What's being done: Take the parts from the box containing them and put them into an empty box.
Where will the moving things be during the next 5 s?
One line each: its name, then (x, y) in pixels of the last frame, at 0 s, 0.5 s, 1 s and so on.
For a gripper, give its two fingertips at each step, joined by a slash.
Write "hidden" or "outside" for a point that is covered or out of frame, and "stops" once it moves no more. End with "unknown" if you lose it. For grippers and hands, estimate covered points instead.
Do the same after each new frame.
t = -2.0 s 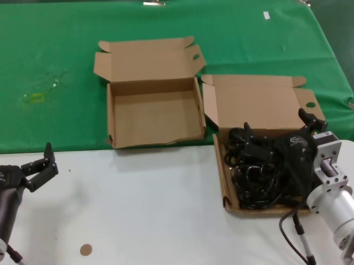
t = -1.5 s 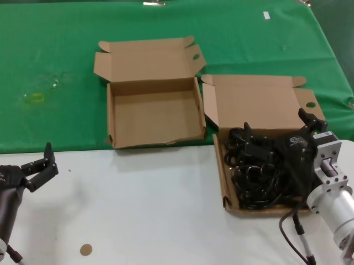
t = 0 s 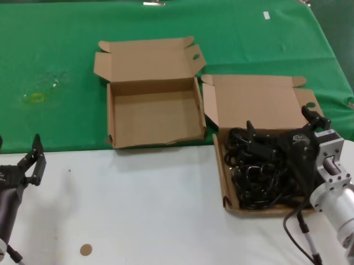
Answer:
black bundled power cord: (269, 177) (269, 177) (269, 177) (269, 177) (269, 177) (269, 176) (268, 174) (268, 168) (263, 151) (234, 119) (180, 100)
robot's left gripper: (0, 142)/(40, 139) (13, 138)/(29, 137) (18, 137)/(24, 137) stops
robot's right gripper: (251, 125)/(304, 110) (261, 129)/(309, 102) (274, 147)/(306, 101) (288, 172)/(296, 116) (295, 187)/(286, 132) (287, 186)/(275, 139) (282, 183)/(273, 154) (278, 173)/(273, 159) (275, 158)/(272, 149) (242, 120)/(240, 111) (184, 99)/(183, 91)

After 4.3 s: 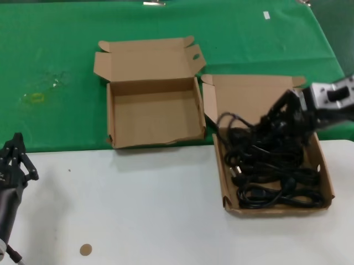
black bundled power cord: (256, 132) (201, 103) (158, 96) (151, 98) (150, 106) (149, 109) stops
robot's left gripper: (19, 137)/(23, 137) (19, 137)/(23, 137) (19, 137)/(23, 137) (19, 137)/(23, 137) (19, 137)/(23, 137) (19, 137)/(23, 137) (18, 137)/(24, 137) (12, 138)/(30, 137) outside/(42, 140) outside/(48, 142) outside/(50, 144)
robot's right gripper: (260, 135)/(258, 127) (206, 104)/(204, 96) (164, 99)/(163, 90) (158, 99)/(157, 91) (161, 101)/(159, 87) (168, 104)/(164, 73) (162, 113)/(161, 68) (150, 121)/(162, 71) (155, 120)/(182, 76) (180, 119)/(219, 86) (220, 122)/(268, 101)

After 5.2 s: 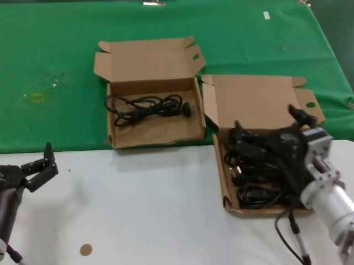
robot's right gripper: (238, 124)/(290, 108) (247, 125)/(299, 112) stops

